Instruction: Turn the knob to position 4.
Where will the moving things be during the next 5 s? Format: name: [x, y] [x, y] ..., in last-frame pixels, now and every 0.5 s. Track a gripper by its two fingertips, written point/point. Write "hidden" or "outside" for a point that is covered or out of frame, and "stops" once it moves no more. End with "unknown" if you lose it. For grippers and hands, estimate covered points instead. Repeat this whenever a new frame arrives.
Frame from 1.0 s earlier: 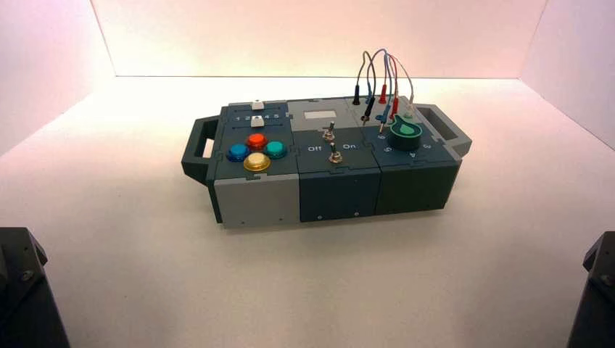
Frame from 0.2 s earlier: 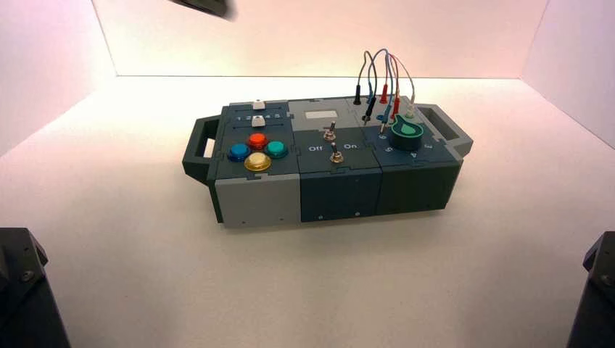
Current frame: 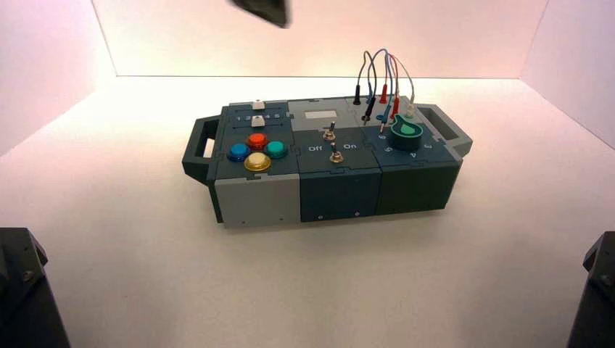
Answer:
robot's left gripper: [265, 13]/[265, 13] [381, 60]/[381, 60] [423, 87]/[423, 87] [439, 87]/[439, 87] [421, 90]/[421, 90] [415, 105]/[415, 106] [418, 105]/[418, 105] [422, 107]/[422, 107] [436, 118]/[436, 118] [441, 125]/[441, 125] [437, 135]/[437, 135]

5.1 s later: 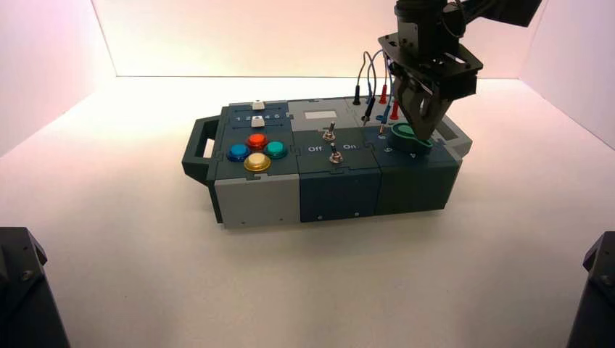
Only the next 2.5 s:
robot's left gripper: [436, 136]/[436, 136] [434, 137]/[434, 137] [430, 139]/[430, 139] [428, 140]/[429, 141] [431, 137]/[431, 138] [449, 125]/[449, 125]

